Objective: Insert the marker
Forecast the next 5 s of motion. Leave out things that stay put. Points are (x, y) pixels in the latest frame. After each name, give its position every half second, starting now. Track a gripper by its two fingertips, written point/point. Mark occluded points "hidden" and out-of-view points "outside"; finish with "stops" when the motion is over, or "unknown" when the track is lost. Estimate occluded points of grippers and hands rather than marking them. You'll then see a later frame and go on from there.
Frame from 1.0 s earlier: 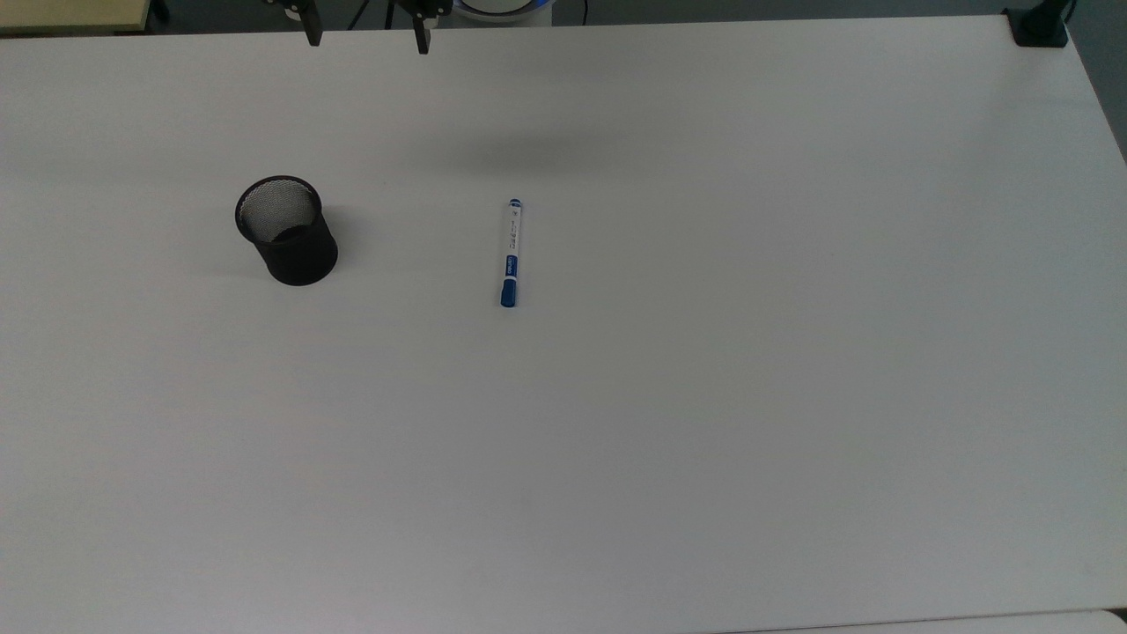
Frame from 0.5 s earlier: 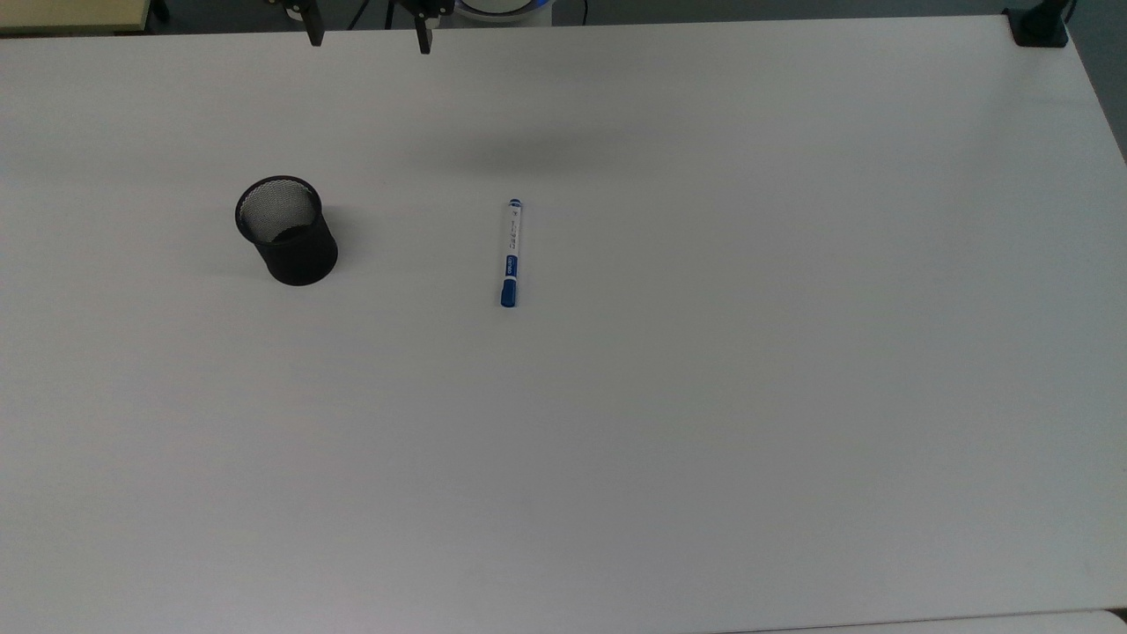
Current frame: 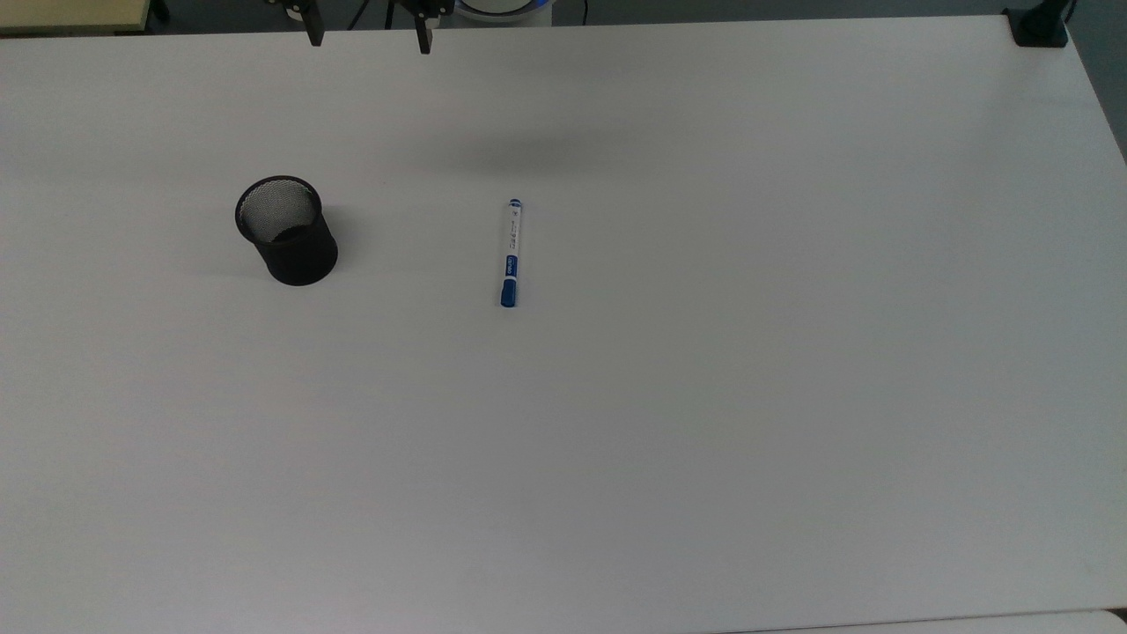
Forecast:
blue and white marker: (512, 254) (512, 254) (512, 254) (512, 254) (512, 254) (512, 254) (512, 254) (487, 244) (398, 199) (296, 183) (269, 195)
gripper: (324, 43)/(422, 51) (333, 75)/(429, 67) (384, 139)/(473, 130) (441, 236)/(511, 237) (468, 274)/(523, 276) (482, 279)/(530, 281) (497, 284)/(520, 285) (491, 286)/(505, 287) (389, 219)/(405, 222) (272, 186)/(289, 190) (234, 194)/(250, 199)

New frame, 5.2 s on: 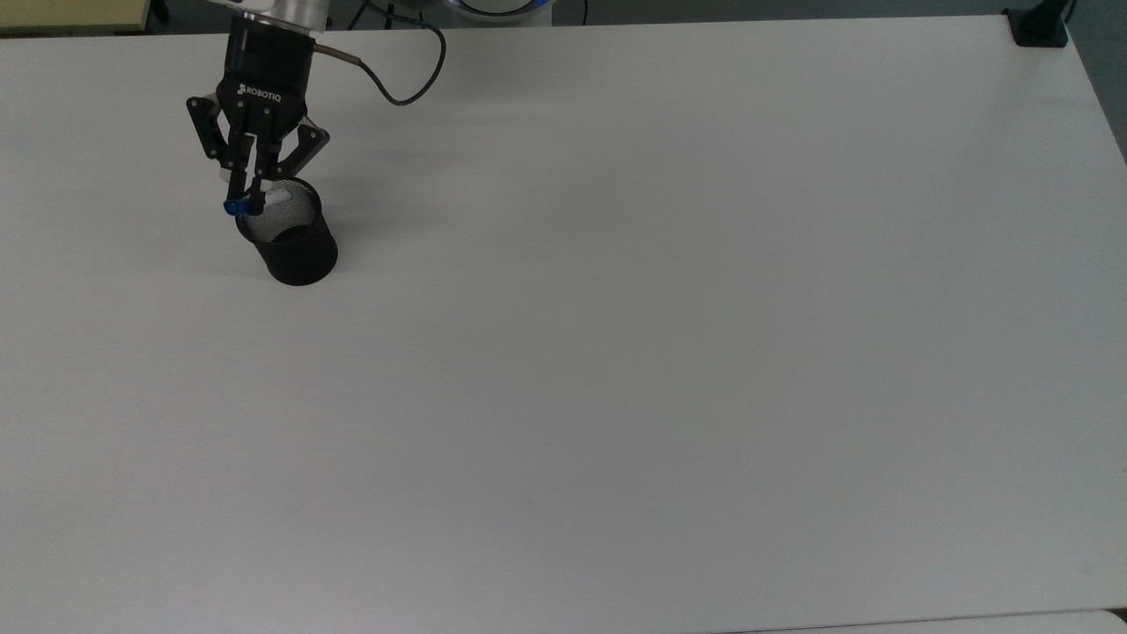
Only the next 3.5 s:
blue and white marker: (257, 201) (261, 213) (278, 229) stops
gripper: (238, 210)/(254, 214) (242, 221)/(258, 225) (235, 224)/(271, 233) (207, 208)/(274, 228) (190, 173)/(275, 198) (271, 90)/(361, 117) (334, 38)/(427, 64) (337, 72)/(431, 92)

